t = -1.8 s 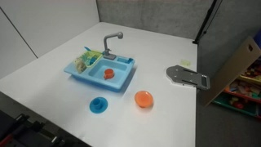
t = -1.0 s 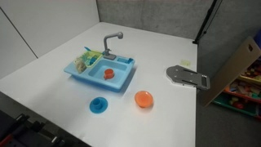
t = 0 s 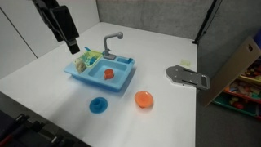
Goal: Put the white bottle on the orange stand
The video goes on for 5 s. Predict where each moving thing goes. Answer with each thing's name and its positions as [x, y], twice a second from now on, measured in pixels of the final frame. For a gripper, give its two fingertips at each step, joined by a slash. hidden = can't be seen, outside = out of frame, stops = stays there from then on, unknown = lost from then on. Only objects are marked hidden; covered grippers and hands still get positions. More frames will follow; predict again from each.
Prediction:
white bottle: [80, 65] [80, 65] [80, 65] [80, 65] [80, 65] [80, 65] [80, 65] [80, 65] [80, 63] [83, 59] [94, 57]
gripper: [75, 53]/[62, 42] [79, 58]/[65, 49] [71, 54]/[58, 48] [70, 53]/[57, 48] [76, 55]/[64, 51] [81, 59]/[69, 55] [83, 61]/[72, 57] [83, 62]/[76, 60] [82, 61]/[79, 59] [84, 54]/[80, 53] [96, 51]/[92, 49]

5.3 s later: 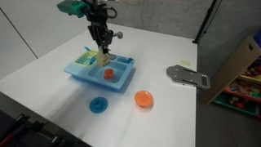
white bottle: [103, 58] [120, 66] [129, 72] [131, 73] [137, 77] [143, 84] [144, 90] [144, 91] [143, 92] [143, 95] [144, 95]
gripper: [105, 53]/[102, 51] [124, 61]/[120, 59] [132, 68]/[128, 65] [134, 68]/[130, 65] [140, 73]/[136, 70] [147, 81]/[143, 78] [148, 86]/[145, 82] [147, 87]/[145, 83] [147, 89]/[144, 85] [147, 92]/[144, 88] [148, 92]/[145, 88]

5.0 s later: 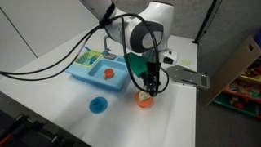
gripper: [148, 92]/[145, 88] [148, 93]/[145, 89] [150, 95]/[144, 86] [153, 92]/[145, 80] [156, 83]/[144, 73] [150, 68]/[135, 60] [133, 48]/[116, 43] [104, 33]/[85, 28] [84, 17]/[63, 13] outside outside

